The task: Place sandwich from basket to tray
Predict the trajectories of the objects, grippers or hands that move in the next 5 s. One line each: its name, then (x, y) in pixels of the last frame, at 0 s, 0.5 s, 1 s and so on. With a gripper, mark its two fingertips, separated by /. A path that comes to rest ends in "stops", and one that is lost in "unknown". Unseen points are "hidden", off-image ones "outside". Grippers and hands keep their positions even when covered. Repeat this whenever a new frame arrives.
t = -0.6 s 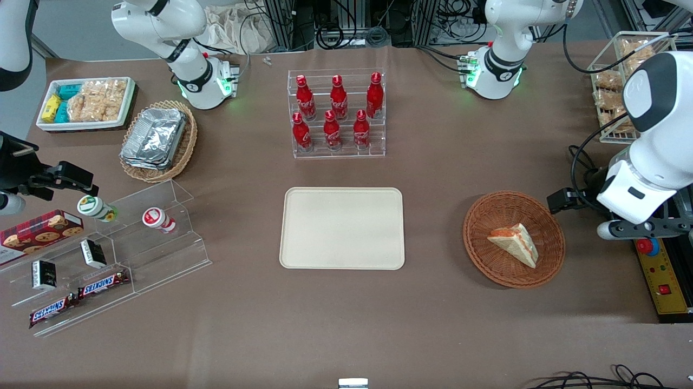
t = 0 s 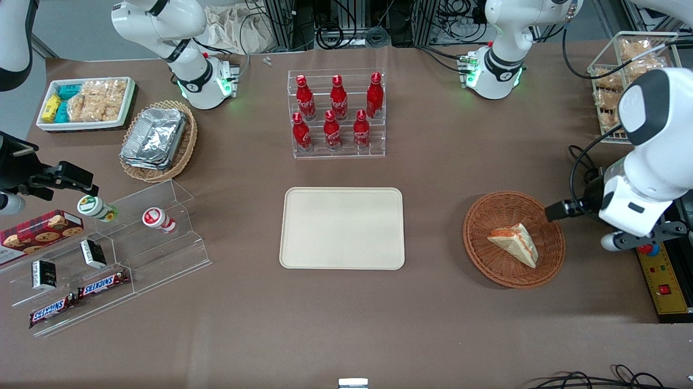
triangular sandwich: (516, 243) (516, 243) (516, 243) (516, 243) (516, 243) (516, 243) (530, 240) (516, 228) (453, 224) (393, 221) (388, 220)
gripper: (551, 225)/(588, 216) (532, 252)/(555, 230) (524, 258)/(543, 235) (519, 257)/(538, 234) (512, 258)/(529, 234) (510, 254)/(517, 243) (524, 249)/(530, 241) (518, 227)/(523, 222) (450, 221)/(457, 218) (379, 211)/(385, 211) (382, 213)/(388, 213)

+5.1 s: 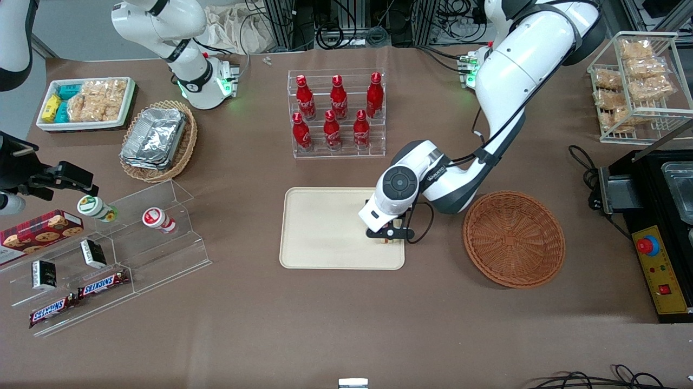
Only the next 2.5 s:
gripper: (383, 214)/(389, 214) (380, 214)/(395, 214) (393, 226)/(424, 223) (453, 229)/(489, 218) (525, 226)/(561, 211) (587, 204)/(624, 195)

